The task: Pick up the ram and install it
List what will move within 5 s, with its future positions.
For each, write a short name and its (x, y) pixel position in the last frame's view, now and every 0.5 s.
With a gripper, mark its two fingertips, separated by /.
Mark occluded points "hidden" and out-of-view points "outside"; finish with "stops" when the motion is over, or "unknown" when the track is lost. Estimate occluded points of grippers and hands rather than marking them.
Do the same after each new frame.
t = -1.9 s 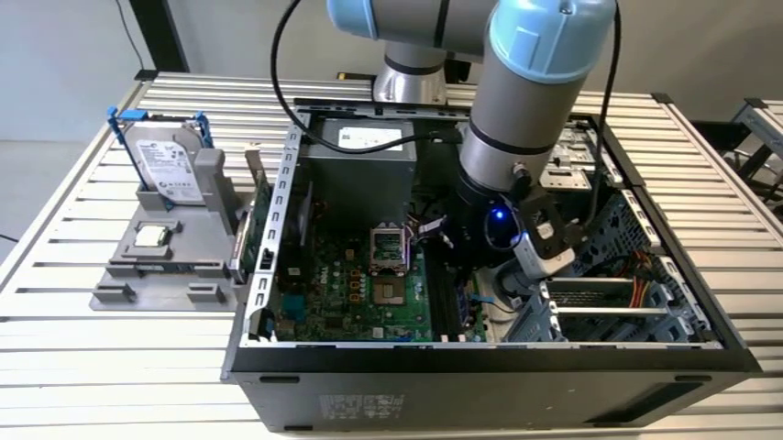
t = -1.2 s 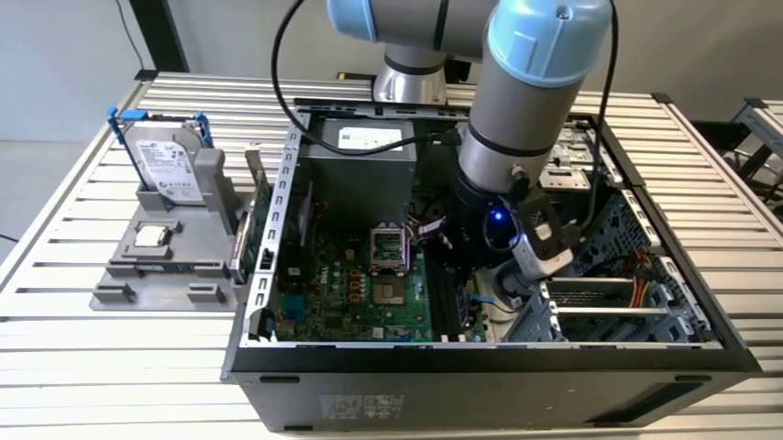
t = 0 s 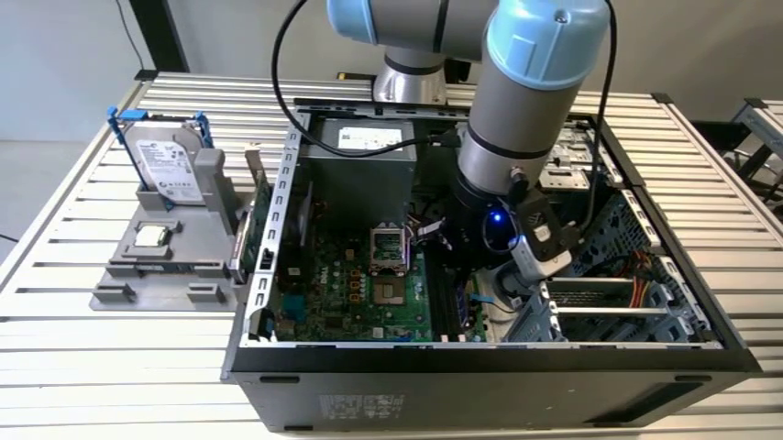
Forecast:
gripper: (457, 282)/(457, 282) (457, 282)/(457, 282) (457, 282)/(457, 282) (457, 283)/(457, 283) (456, 282)/(456, 282) (455, 283)/(455, 283) (455, 284)/(455, 284) (455, 284)/(455, 284) (489, 280)/(423, 277) (492, 274)/(425, 271) (497, 263)/(428, 260)

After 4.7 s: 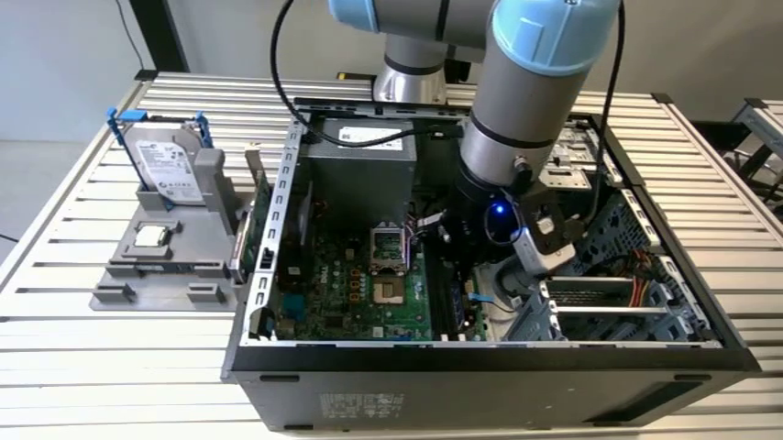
gripper: (494, 270)/(426, 267) (499, 260)/(428, 257) (496, 260)/(431, 257) (462, 265)/(462, 265) stops

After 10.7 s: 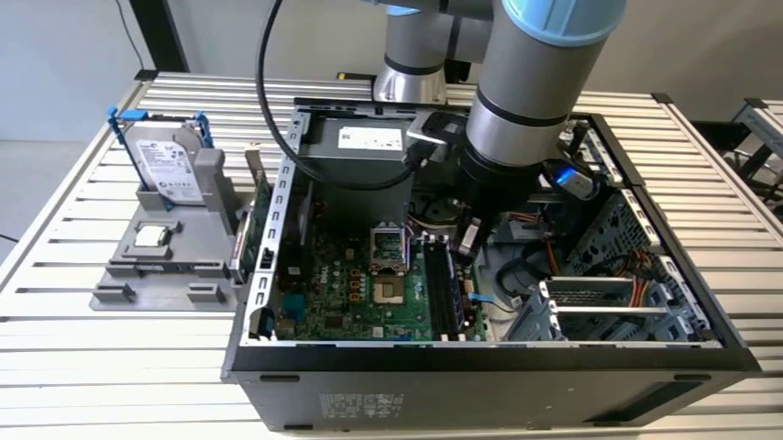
gripper: (463, 260)/(463, 260) (463, 260)/(463, 260) (463, 260)/(463, 260) (462, 261)/(462, 261) (462, 261)/(462, 261) (462, 262)/(462, 262) (461, 263)/(461, 263) (461, 266)/(461, 266) (460, 272)/(460, 272) (458, 276)/(458, 276) (458, 279)/(458, 279)

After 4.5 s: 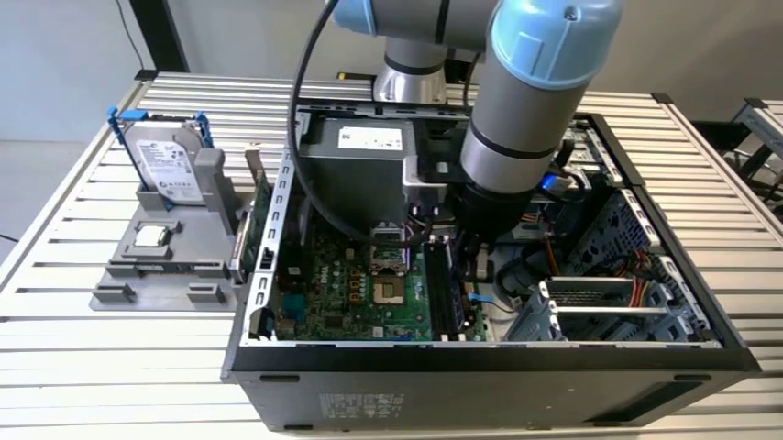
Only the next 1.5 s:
gripper: (458, 276)/(458, 276) (458, 279)/(458, 279) (461, 269)/(461, 269) (465, 259)/(465, 259)

